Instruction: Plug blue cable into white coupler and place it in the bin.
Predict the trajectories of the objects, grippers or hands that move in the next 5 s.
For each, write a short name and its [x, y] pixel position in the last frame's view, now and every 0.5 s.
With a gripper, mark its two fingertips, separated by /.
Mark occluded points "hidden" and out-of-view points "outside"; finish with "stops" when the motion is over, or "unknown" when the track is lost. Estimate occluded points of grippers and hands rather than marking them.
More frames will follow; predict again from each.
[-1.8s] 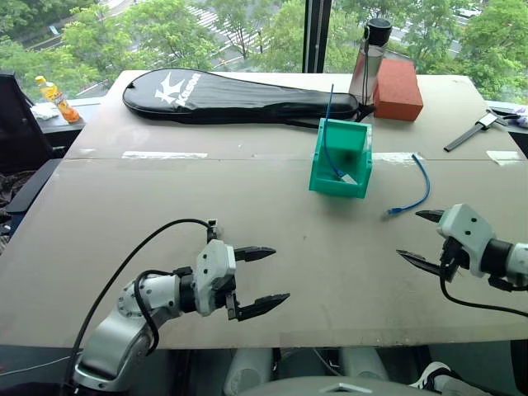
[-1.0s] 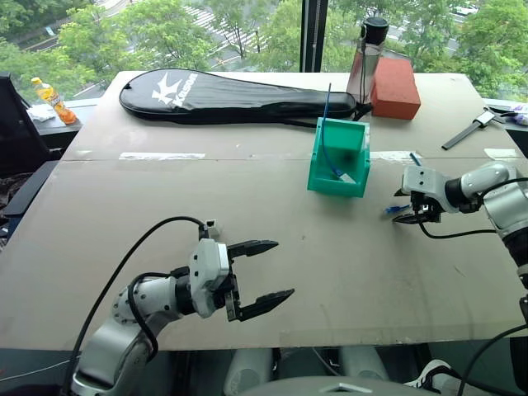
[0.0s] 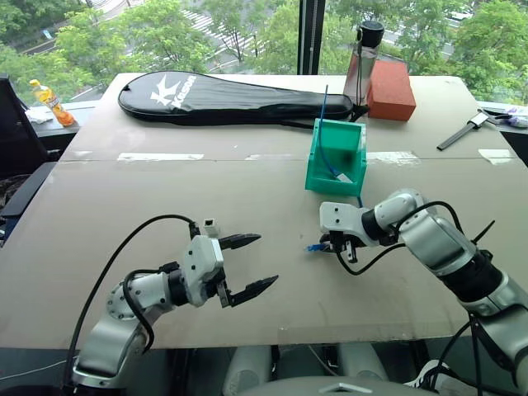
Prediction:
blue network cable: [351, 230] [350, 231] [351, 232] [355, 231] [368, 214] [376, 199] [379, 191] [381, 183] [382, 176] [372, 173] [373, 177]
left gripper: [262, 236]/[278, 276] [281, 232]/[293, 271] [305, 231]/[312, 269] [312, 239]/[316, 257] [320, 225]/[323, 232] [327, 208]/[329, 217] [330, 202]/[332, 212] [332, 196]/[335, 206] [270, 186]/[283, 205] [211, 197]/[223, 218] [210, 210]/[217, 226]
right gripper: [319, 240]/[319, 249] [349, 237]/[345, 263] [387, 234]/[379, 279] [396, 241]/[384, 289] [373, 238]/[353, 268] [353, 225]/[334, 240] [346, 209]/[335, 218] [339, 193]/[336, 196] [338, 189]/[336, 192] [331, 190]/[327, 193] [331, 194]/[328, 198]

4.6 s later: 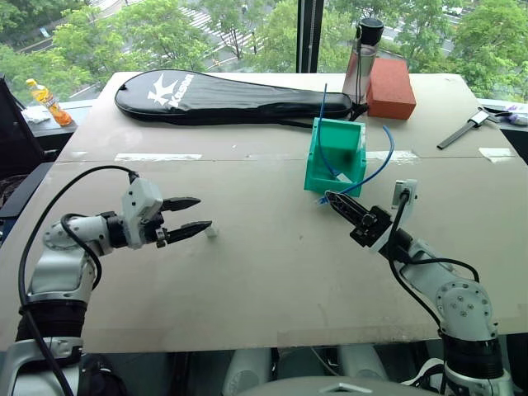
blue network cable: [370, 172] [374, 179] [380, 183] [393, 161] [346, 157] [323, 161] [300, 166] [288, 162] [283, 147] [279, 132] [315, 104]
white coupler: [213, 227] [209, 226] [219, 224] [299, 214] [309, 226] [309, 227] [309, 227] [310, 220] [314, 201] [318, 181] [346, 159]
left gripper: [200, 200]/[212, 222] [212, 213]/[218, 227] [231, 218]/[233, 226] [309, 210]/[312, 219] [316, 224]/[318, 233] [316, 225]/[318, 234] [316, 226]/[318, 235] [317, 218]/[320, 227] [322, 199]/[325, 207] [328, 179]/[330, 187] [357, 156]/[362, 161]
right gripper: [328, 191]/[325, 194] [331, 195]/[329, 199] [337, 200]/[334, 203] [352, 194]/[349, 199] [332, 200]/[328, 206] [320, 205]/[317, 211] [309, 209]/[306, 216] [314, 205]/[308, 216] [342, 187]/[326, 208] [369, 168]/[343, 200] [427, 187]/[394, 209]

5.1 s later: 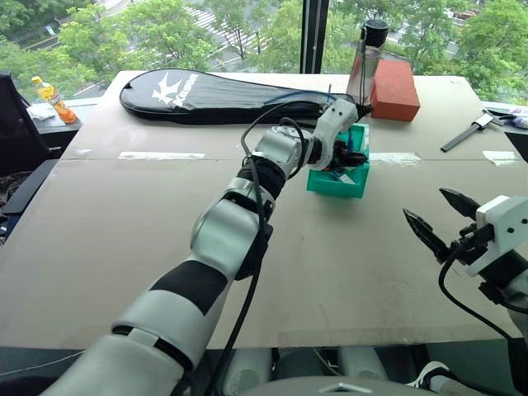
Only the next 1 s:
blue network cable: [323, 104] [337, 111] [341, 113]
white coupler: [351, 158] [350, 167] [353, 168]
left gripper: [363, 154]/[368, 159] [360, 134]/[365, 140] [285, 163]/[303, 182]

